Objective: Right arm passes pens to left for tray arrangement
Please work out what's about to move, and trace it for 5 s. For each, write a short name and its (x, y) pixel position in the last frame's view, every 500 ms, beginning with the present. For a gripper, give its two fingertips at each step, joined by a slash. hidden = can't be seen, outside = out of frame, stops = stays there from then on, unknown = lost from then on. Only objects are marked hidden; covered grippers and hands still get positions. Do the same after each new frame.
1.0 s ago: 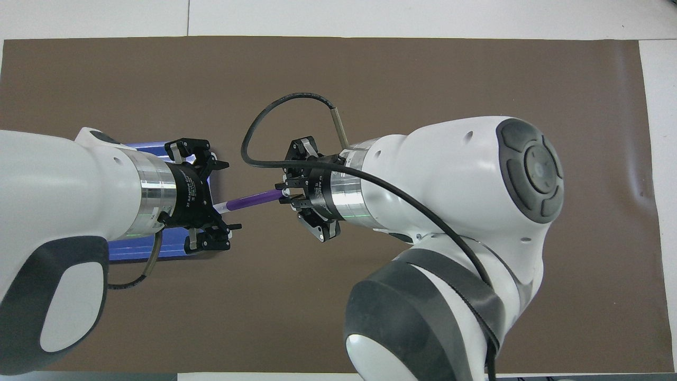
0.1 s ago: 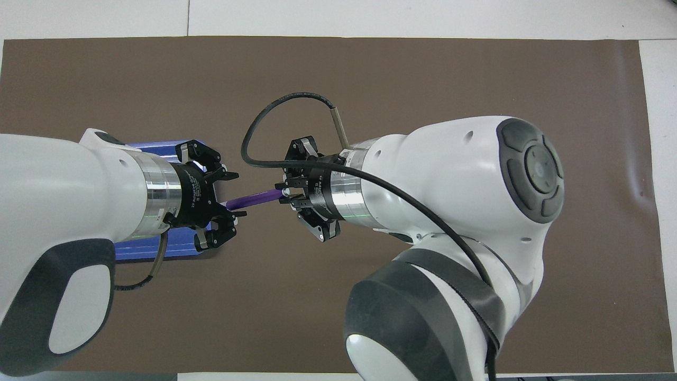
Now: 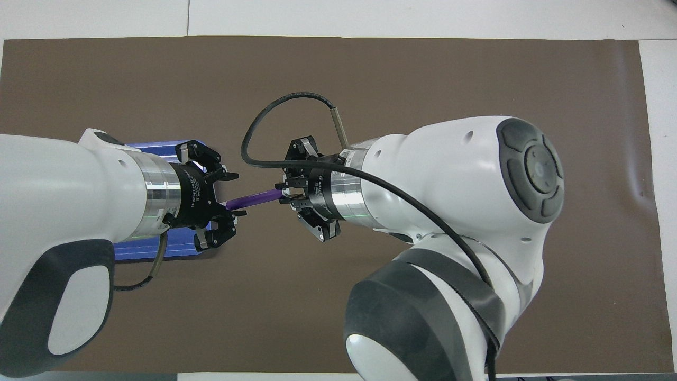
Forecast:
purple pen: (252, 200) (252, 196) (253, 193) (241, 187) (176, 178) (113, 205) (97, 210) (99, 208) (102, 207) stops
robot's left gripper: (231, 176)/(239, 211) (237, 190)/(239, 202) (237, 191)/(239, 201) (233, 186)/(236, 196) (164, 170)/(164, 180) (100, 198)/(96, 206) (96, 196)/(90, 199) (106, 197)/(100, 199) (110, 195)/(94, 198) (113, 188)/(77, 194) (105, 173)/(65, 180)
robot's right gripper: (284, 197)/(281, 187) (284, 192)/(281, 181) (284, 192)/(281, 181) (307, 207)/(288, 158) (423, 181)/(385, 141) (542, 149)/(491, 132) (624, 145)/(568, 138) (648, 154)/(589, 148) (648, 160)/(588, 155) (643, 161)/(583, 156) (641, 161)/(581, 158)

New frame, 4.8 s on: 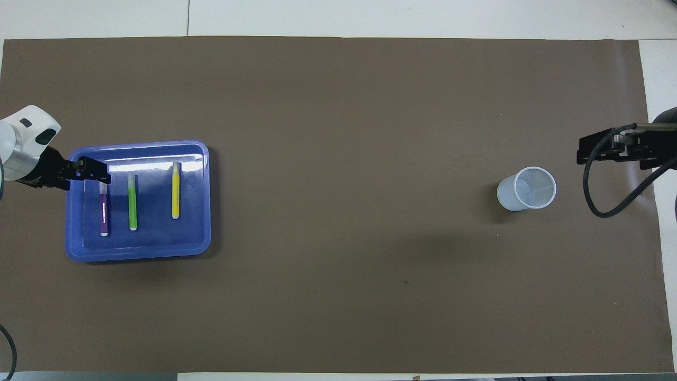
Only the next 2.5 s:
robot's left gripper: (107, 179)/(69, 186) (112, 173)/(70, 178) (105, 194)/(54, 196) (80, 200)/(23, 206) (88, 190)/(31, 195) (87, 192)/(30, 197)

